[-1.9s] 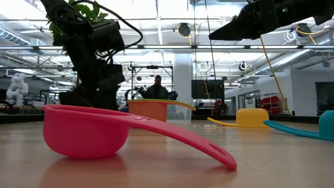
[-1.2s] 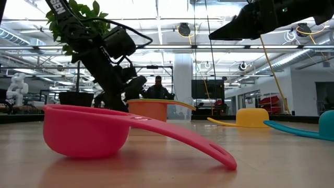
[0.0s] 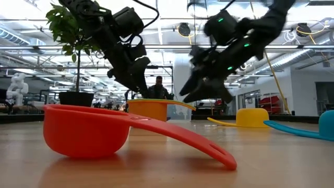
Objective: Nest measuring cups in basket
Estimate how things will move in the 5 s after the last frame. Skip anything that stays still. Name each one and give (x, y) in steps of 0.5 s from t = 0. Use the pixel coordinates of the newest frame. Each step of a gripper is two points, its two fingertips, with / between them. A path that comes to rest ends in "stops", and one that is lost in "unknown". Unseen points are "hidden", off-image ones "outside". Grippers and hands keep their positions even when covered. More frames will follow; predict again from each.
purple measuring cup: (153, 116) (153, 116) (153, 116) (153, 116) hidden hidden (180, 79) hidden hidden hidden hidden
robot's left gripper: (138, 91)/(146, 91) (133, 95)/(141, 96) (133, 101)/(141, 103) (137, 106)/(144, 106) (137, 107)/(144, 106) (138, 93)/(145, 92) (137, 48)/(143, 44) (141, 31)/(147, 24) (148, 4)/outside outside outside
robot's right gripper: (186, 100)/(183, 94) (178, 116)/(173, 109) (176, 115)/(171, 108) (174, 127)/(169, 119) (173, 125)/(171, 122) (174, 115)/(174, 115) (186, 82)/(186, 82) (203, 31)/(203, 31) outside outside outside

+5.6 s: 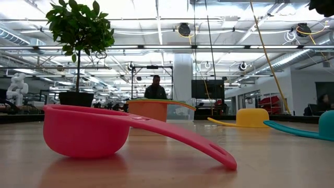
purple measuring cup: hidden hidden hidden hidden hidden hidden hidden hidden (170, 3) (164, 9) (157, 11)
robot's left gripper: outside outside outside outside outside outside outside outside outside outside (134, 1)/(134, 0)
robot's right gripper: outside outside outside outside outside outside outside outside outside (207, 15)/outside (205, 19)/outside

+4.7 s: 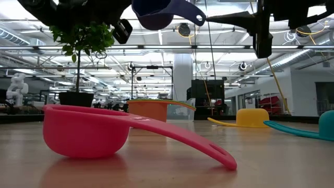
purple measuring cup: (162, 11) (152, 10) (144, 10) (148, 12) (151, 13) (150, 14) (151, 19) (153, 27) (157, 41) (153, 36) (155, 34)
robot's left gripper: outside (130, 5)/(130, 5) (115, 1)/(115, 0) (124, 7)/(123, 6) (122, 5)/(122, 5) (123, 8)/(123, 7) (124, 13)/(123, 12) (132, 26)/(129, 19) (133, 17)/outside (125, 10)/outside (126, 13)/outside
robot's right gripper: (205, 19)/outside (206, 16)/outside (205, 19)/outside (191, 23)/(187, 4) (189, 23)/(185, 5) (190, 22)/(187, 4) (188, 20)/(185, 8) (187, 14)/(186, 14) (185, 18)/(185, 18) (179, 16)/(179, 16) (186, 8)/(186, 8)

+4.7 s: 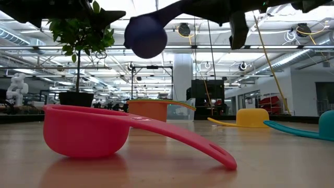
purple measuring cup: (151, 32) (158, 35) (156, 34) (148, 57) (149, 75) (152, 83) (152, 86) (151, 89) (150, 91) (152, 94) (153, 105)
robot's left gripper: (126, 13)/outside (126, 15)/outside (126, 21)/(121, 4) stops
robot's right gripper: (182, 12)/(182, 12) (189, 15)/(189, 15) (188, 19)/(188, 19) (176, 46)/(176, 46) (175, 58)/(175, 58) (176, 63)/(176, 62) (177, 65)/(177, 64) (179, 70)/(178, 68) (180, 73)/(177, 66) (187, 79)/(183, 74) (209, 55)/(204, 57)

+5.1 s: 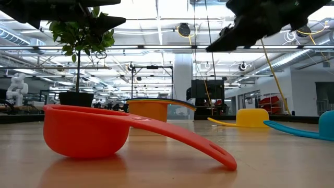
robot's left gripper: (126, 20)/(121, 2) (126, 20)/(121, 2) (126, 21)/(122, 4) (127, 21)/(122, 4) (127, 21)/(122, 4) (127, 21)/(122, 4) (127, 21)/(122, 4) (127, 21)/(122, 4) (127, 22)/(123, 5) (126, 18)/(125, 1) (141, 26)/(143, 13)
robot's right gripper: (213, 47)/(207, 50) (210, 28)/(208, 34) (206, 60)/(201, 66) (191, 92)/(187, 93) (188, 104)/(186, 103) (190, 105)/(188, 104) (189, 105)/(188, 105) (188, 105)/(188, 105) (188, 106)/(187, 104) (207, 90)/(204, 91) (216, 65)/(215, 62)

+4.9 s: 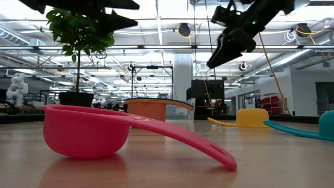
robot's left gripper: (138, 23)/(139, 8) (146, 27)/(148, 14) (146, 29)/(149, 18) (146, 29)/(149, 18) (145, 29)/(149, 18) (145, 30)/(148, 19) (145, 32)/(148, 21) (145, 32)/(148, 21) (145, 31)/(148, 19) (146, 28)/(148, 14) (146, 29)/(147, 14)
robot's right gripper: (210, 66)/(208, 65) (237, 88)/(236, 85) (221, 100)/(221, 101) (210, 120)/(214, 118) (212, 123)/(214, 121) (211, 111)/(211, 110) (227, 87)/(227, 87) (241, 31)/(241, 32) (293, 69)/(291, 72) outside/(318, 99) outside

